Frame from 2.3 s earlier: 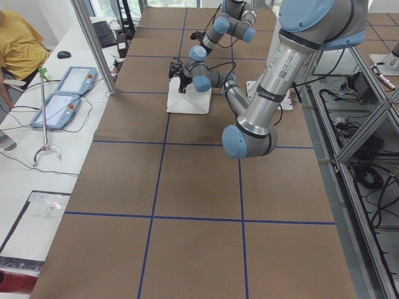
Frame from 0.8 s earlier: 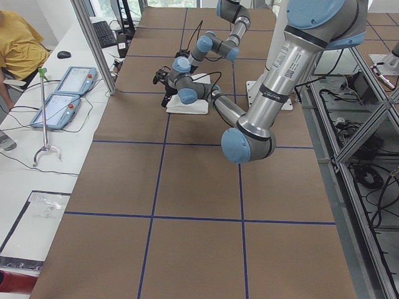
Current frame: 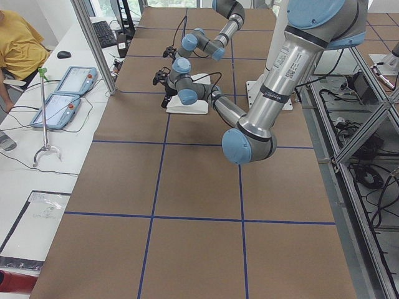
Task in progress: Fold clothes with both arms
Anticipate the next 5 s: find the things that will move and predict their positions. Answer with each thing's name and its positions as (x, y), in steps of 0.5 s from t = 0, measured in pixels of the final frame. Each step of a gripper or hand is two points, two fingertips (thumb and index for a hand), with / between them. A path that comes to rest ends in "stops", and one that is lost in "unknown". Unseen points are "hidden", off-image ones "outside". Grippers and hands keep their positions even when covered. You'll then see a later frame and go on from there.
robot's right gripper: (168, 82)/(174, 74) (171, 83)/(175, 77) (172, 83)/(174, 79) (173, 84)/(175, 81) (174, 83)/(174, 83) (170, 76)/(171, 75) (166, 78)/(171, 71) (179, 85)/(184, 76) (187, 90)/(190, 80) (176, 89)/(180, 79) (162, 84)/(167, 74)

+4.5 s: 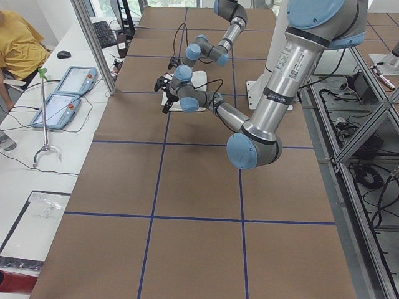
human hand on the left: (14, 105)/(12, 110) (14, 105)/(12, 110) (14, 105)/(12, 110) (14, 105)/(12, 110) (14, 105)/(12, 110) (14, 105)/(12, 110) (13, 88)/(11, 91) (12, 57)/(10, 56) (11, 26)/(8, 20) (19, 21)/(18, 14) (35, 37)/(36, 33)
robot's left gripper: (165, 113)/(171, 101) (165, 113)/(172, 101) (165, 113)/(172, 101) (165, 113)/(171, 101) (165, 112)/(171, 101) (165, 111)/(171, 100) (169, 109)/(176, 97) (179, 105)/(188, 94) (174, 127)/(186, 116) (178, 160)/(189, 145) (188, 180)/(195, 162)
robot's right gripper: (176, 89)/(180, 79) (162, 84)/(167, 74) (164, 88)/(170, 80) (169, 92)/(175, 84) (159, 88)/(166, 82) (155, 83)/(161, 75) (160, 70)/(165, 61) (171, 44)/(172, 36) (183, 22)/(182, 14) (197, 14)/(197, 8) (211, 10)/(211, 5)

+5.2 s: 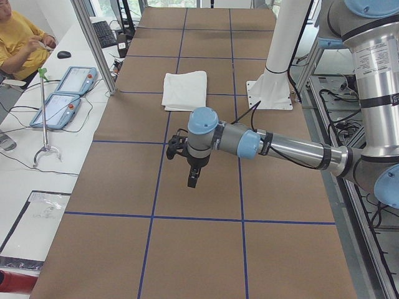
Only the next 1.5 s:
human hand on the left: (41, 43)/(42, 39) (42, 51)/(45, 47) (44, 59)/(48, 56) (45, 64)/(50, 62)
robot's left gripper: (193, 187)/(199, 167) (207, 206)/(210, 185) (204, 206)/(208, 185) (203, 206)/(207, 184)

